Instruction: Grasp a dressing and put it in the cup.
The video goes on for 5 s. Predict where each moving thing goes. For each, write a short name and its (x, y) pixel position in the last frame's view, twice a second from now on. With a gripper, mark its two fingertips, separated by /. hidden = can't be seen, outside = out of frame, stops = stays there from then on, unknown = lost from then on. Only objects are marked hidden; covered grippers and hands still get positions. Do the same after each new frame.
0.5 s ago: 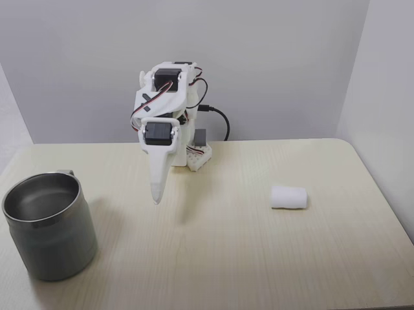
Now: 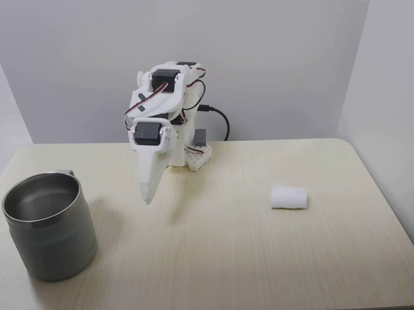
white rolled gauze dressing: (289, 198) (289, 198) (289, 198) (289, 198) (289, 198) (289, 198) (289, 198) (289, 198) (289, 198) (281, 192) (281, 173)
white robot gripper: (148, 204)/(149, 200) (159, 167)/(159, 164) (170, 131)/(170, 128) (212, 117)/(208, 118) (261, 111)/(250, 114) (292, 142)/(276, 134) (305, 186)/(281, 164) (310, 211)/(284, 184) (306, 214)/(285, 191) (292, 201)/(285, 190) (293, 185)/(286, 173)

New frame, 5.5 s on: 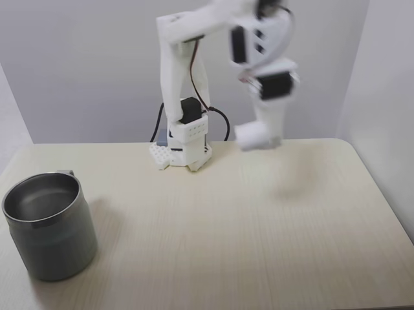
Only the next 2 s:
white rolled gauze dressing: (257, 136) (129, 122) (23, 136) (16, 152) hidden
white robot gripper: (275, 146)/(267, 136) (149, 138)/(149, 129) (26, 152)/(41, 142) (11, 167)/(32, 158) (2, 155)/(39, 165)

